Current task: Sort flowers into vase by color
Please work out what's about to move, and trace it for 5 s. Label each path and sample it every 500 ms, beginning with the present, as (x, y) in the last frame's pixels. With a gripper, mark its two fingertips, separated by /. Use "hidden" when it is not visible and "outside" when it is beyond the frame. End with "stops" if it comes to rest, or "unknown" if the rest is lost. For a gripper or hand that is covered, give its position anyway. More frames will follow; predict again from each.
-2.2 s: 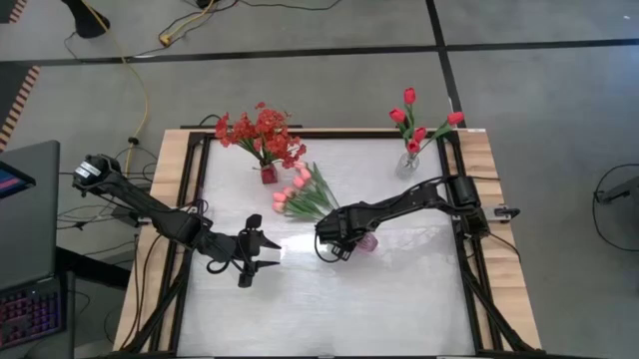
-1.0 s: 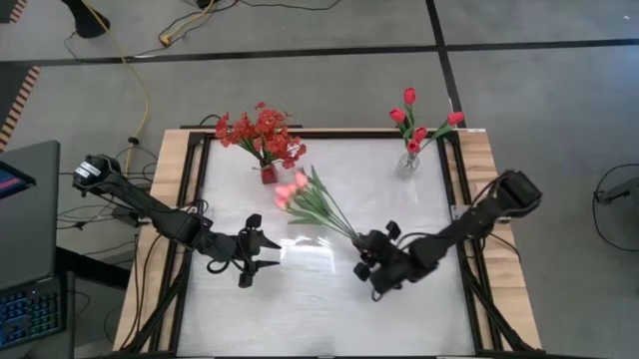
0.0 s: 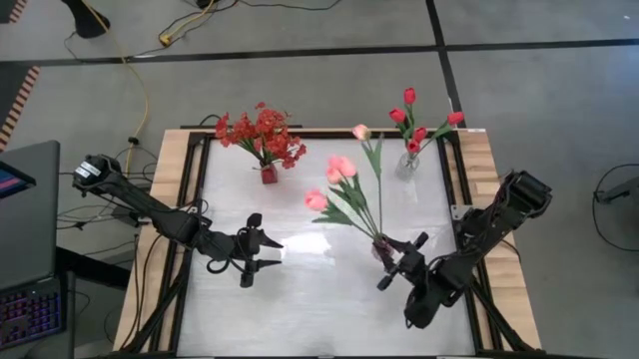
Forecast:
pink tulip bouquet: (351, 191) (347, 194) (343, 196) (345, 205) (359, 205) (369, 214) (368, 216) (361, 213) (363, 202) (384, 175) (382, 176)
purple glass vase: (382, 248) (383, 248) (383, 247) (386, 252) (387, 253) (387, 252) (386, 250) (386, 248) (391, 243) (395, 236) (393, 237)
robot's left gripper: (283, 248)/(282, 262) (291, 239)/(291, 252) (329, 243)/(329, 255) (367, 226)/(369, 230) (384, 219)/(384, 219) (388, 226)/(388, 226) (383, 223)/(383, 223) (367, 212)/(367, 212) (332, 208)/(332, 208) (307, 219)/(307, 219) (330, 255)/(330, 257)
robot's right gripper: (374, 242)/(380, 235) (372, 238)/(379, 230) (373, 242)/(380, 234) (376, 249)/(382, 241) (377, 250)/(383, 242) (376, 249)/(383, 241) (374, 244)/(381, 236) (374, 244)/(381, 237) (384, 238)/(390, 230) (387, 226)/(393, 219) (386, 227)/(392, 220)

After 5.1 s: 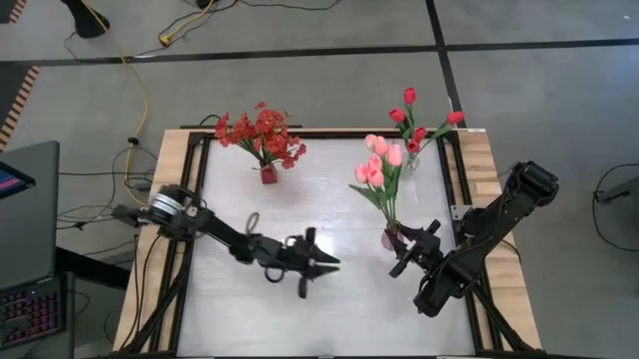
pink tulip bouquet: (381, 177) (377, 183) (376, 187) (379, 184) (377, 184) (375, 184) (373, 184) (359, 192) (353, 198) (360, 199) (367, 199)
purple glass vase: (392, 237) (389, 243) (391, 245) (389, 245) (389, 244) (388, 244) (388, 244) (387, 243) (385, 243) stops
robot's left gripper: (338, 262)/(338, 267) (376, 251)/(377, 274) (381, 232)/(386, 257) (388, 231)/(391, 256) (389, 229)/(393, 253) (390, 234)/(392, 256) (390, 235)/(392, 253) (389, 235)/(391, 252) (387, 236)/(388, 250) stops
robot's right gripper: (385, 228)/(392, 221) (383, 236)/(389, 229) (384, 239)/(390, 231) (382, 235)/(388, 228) (381, 235)/(387, 228) (381, 234)/(387, 227) (381, 235)/(387, 227) (378, 237)/(388, 225) stops

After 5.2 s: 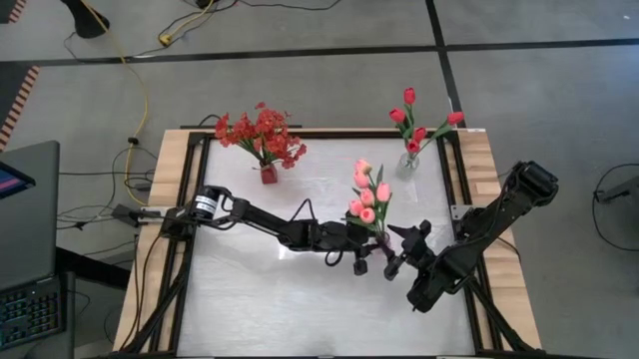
pink tulip bouquet: (369, 199) (374, 202) (375, 202) (375, 202) (371, 201) (361, 201) (354, 206) (359, 208) (361, 208) stops
robot's left gripper: (385, 237)/(386, 243) (381, 237)/(382, 244) (380, 238)/(381, 244) (380, 239)/(381, 245) (379, 239)/(381, 247) (378, 236)/(380, 249) (378, 238)/(379, 248) (380, 243)/(380, 249) (379, 244)/(380, 250) (378, 247)/(378, 253) (375, 246)/(375, 252)
robot's right gripper: (376, 238)/(387, 225) (378, 246)/(388, 231) (387, 257)/(395, 241) (390, 266)/(397, 249) (391, 268)/(398, 250) (391, 268)/(398, 250) (390, 268)/(398, 250) (389, 269)/(396, 252) (387, 266)/(394, 251) (379, 262)/(386, 247) (375, 259)/(382, 244)

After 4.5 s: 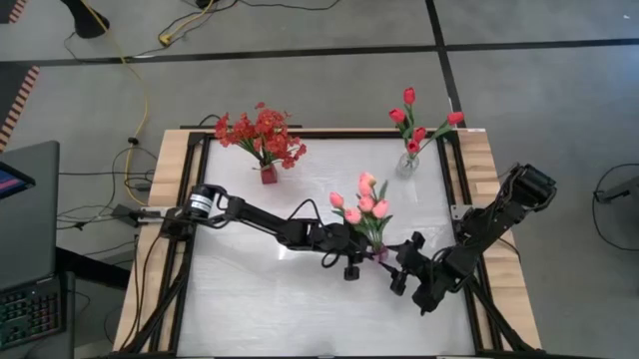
pink tulip bouquet: (365, 210) (364, 209) (365, 208) (380, 217) (412, 243) (403, 265) (400, 262) (384, 249) (366, 233) stops
robot's right gripper: (379, 262)/(386, 247) (375, 259)/(382, 244) (372, 257)/(380, 242) (372, 256)/(379, 241) (371, 256)/(379, 241) (368, 262)/(374, 246) (365, 258)/(372, 243) (365, 258)/(373, 243) (366, 263)/(374, 248) (375, 266)/(383, 251) (371, 270)/(379, 255)

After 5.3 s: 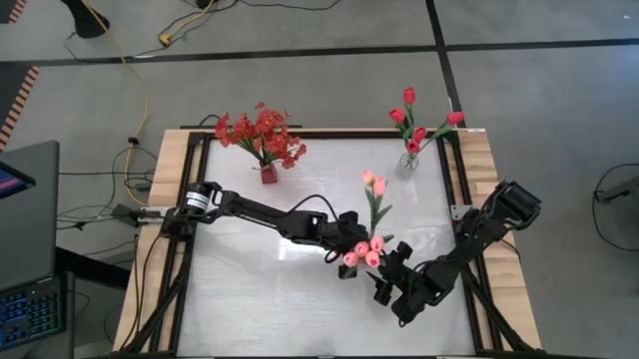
pink tulip bouquet: (369, 228) (365, 233) (361, 237) (361, 239) (358, 240) (361, 237) (369, 231) stops
robot's left gripper: (368, 248)/(368, 256) (368, 250)/(368, 259) (367, 247)/(367, 258) (367, 247)/(366, 262) (363, 247)/(362, 262) (361, 245)/(360, 259) (359, 238)/(358, 253) (354, 233)/(353, 247) (334, 220)/(334, 235) (311, 223)/(311, 240) (281, 209)/(283, 222)
robot's right gripper: (366, 271)/(374, 256) (368, 268)/(376, 252) (369, 269)/(376, 253) (369, 269)/(376, 253) (369, 269)/(376, 253) (368, 268)/(376, 253) (368, 268)/(376, 253) (368, 269)/(376, 253) (378, 268)/(384, 252) (395, 257)/(399, 240) (419, 220)/(422, 203)

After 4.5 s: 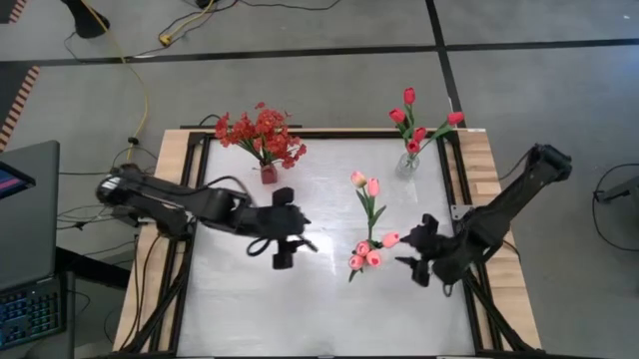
robot's left gripper: (311, 223)/(311, 240) (281, 209)/(283, 222) (267, 196)/(268, 204) (264, 197)/(265, 204) (264, 200)/(264, 206) (262, 198)/(262, 204) (262, 200)/(262, 206) (262, 200)/(262, 206) (262, 197)/(262, 203) (258, 207)/(259, 213) (256, 206)/(256, 212)
robot's right gripper: (395, 257)/(399, 240) (419, 220)/(422, 203) (425, 199)/(426, 192) (412, 212)/(412, 212) (408, 216)/(408, 216) (403, 213)/(403, 213) (400, 217)/(400, 217) (398, 218)/(398, 217) (396, 214)/(396, 211) stops

